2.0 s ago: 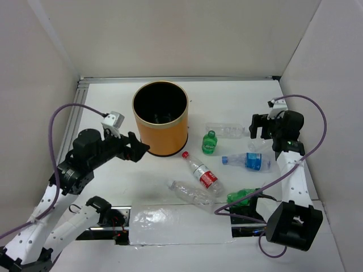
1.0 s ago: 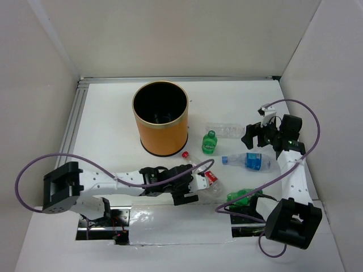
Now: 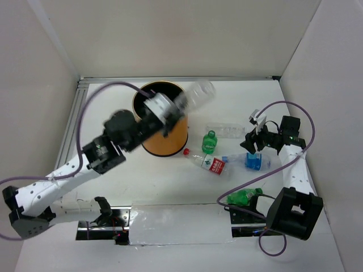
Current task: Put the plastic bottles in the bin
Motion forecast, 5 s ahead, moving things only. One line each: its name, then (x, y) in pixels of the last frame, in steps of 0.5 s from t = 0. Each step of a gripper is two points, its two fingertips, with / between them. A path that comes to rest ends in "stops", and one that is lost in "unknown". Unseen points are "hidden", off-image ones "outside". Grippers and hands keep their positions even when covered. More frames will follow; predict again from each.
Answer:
orange bin: (162, 118) (162, 118) (162, 118) (162, 118) (162, 117) (165, 113) stops
clear bottle with white cap: (192, 99) (163, 89) hidden hidden hidden hidden hidden hidden hidden hidden hidden
blue-label bottle: (248, 161) (248, 162) (250, 164) (237, 102) (167, 89) (172, 103) (173, 112) hidden hidden hidden hidden
red-label bottle: (209, 163) (209, 163) (209, 165) (210, 165) (211, 166) (214, 167) (203, 154) (170, 92) (168, 89) (177, 103) (177, 105)
small green bottle: (209, 143) (209, 143) (209, 143) (209, 143) (209, 143) (209, 143) (209, 143) (209, 143) (209, 143) (207, 126) (172, 84)
robot's left gripper: (179, 108)/(184, 112) (149, 89)/(164, 92) (165, 103)/(185, 109) (180, 161)/(196, 158) (191, 165)/(204, 155) (201, 167)/(212, 160) (195, 163)/(202, 162) (150, 80)/(159, 78) (142, 89)/(160, 88) (168, 143)/(183, 151) (191, 173)/(201, 188)
robot's right gripper: (240, 144)/(248, 134) (239, 158)/(246, 141) (237, 164)/(238, 160) (228, 94)/(230, 88) (149, 92)/(147, 82) (182, 92)/(186, 74) (224, 124)/(231, 111) (218, 149)/(223, 135) (207, 143)/(212, 129) (206, 119)/(208, 111) (168, 78)/(169, 66)

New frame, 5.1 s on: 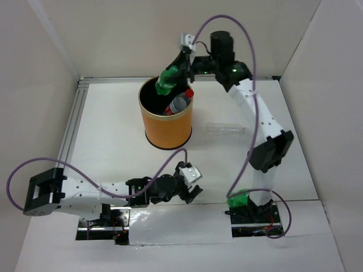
small green bottle: (168, 79) (161, 105) (158, 107) (158, 107) (158, 107) (158, 107) (158, 107) (158, 107) hidden (158, 109) (159, 109)
large green bottle: (243, 197) (244, 197) (244, 197) (244, 197) (244, 197) (245, 197) (238, 192) (211, 158) (181, 104) (156, 91) (159, 94)
robot's left gripper: (194, 174)/(203, 189) (228, 183)/(230, 203) (242, 192)/(241, 211) (231, 185)/(232, 206) (231, 176)/(237, 192) (235, 188)/(238, 204) (238, 191)/(241, 205) (197, 160)/(205, 170) (161, 93)/(177, 100) (142, 93)/(161, 95) (159, 91)/(180, 100)
robot's right gripper: (165, 80)/(166, 70) (214, 75)/(224, 61) (241, 131)/(251, 121) (238, 137)/(247, 125) (238, 140)/(247, 127) (236, 144)/(246, 131) (237, 143)/(246, 131) (248, 121)/(261, 116) (255, 114)/(269, 113) (266, 119)/(283, 126) (260, 131)/(275, 141)

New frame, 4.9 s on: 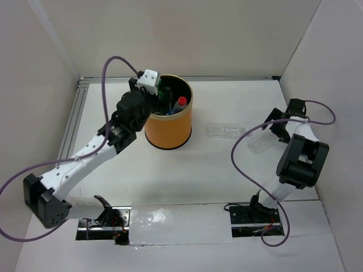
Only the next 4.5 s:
large green bottle: (159, 94) (156, 96) (155, 96) (155, 96) (153, 97) stops
clear bottle with blue-white cap: (266, 139) (271, 123) (211, 57) (167, 80) (165, 104) (164, 105) stops
clear ribbed bottle: (226, 131) (226, 131) (226, 131) (226, 131) (226, 131) (226, 131) (231, 122) (186, 85) (169, 83) (170, 94)
robot's left gripper: (150, 87)/(171, 93) (180, 150)/(194, 165) (177, 173)/(190, 186) (173, 175)/(187, 187) (168, 174)/(183, 185) (166, 174)/(181, 185) (163, 174)/(179, 183) (161, 173)/(176, 182) (159, 172)/(174, 181) unknown
robot's right gripper: (264, 129)/(279, 140) (266, 130)/(274, 135) (208, 56)/(214, 46) (159, 88)/(163, 72) (213, 85)/(218, 70) (216, 137)/(215, 121) (221, 130)/(221, 124) (189, 67)/(191, 55) (157, 89)/(161, 72) unknown

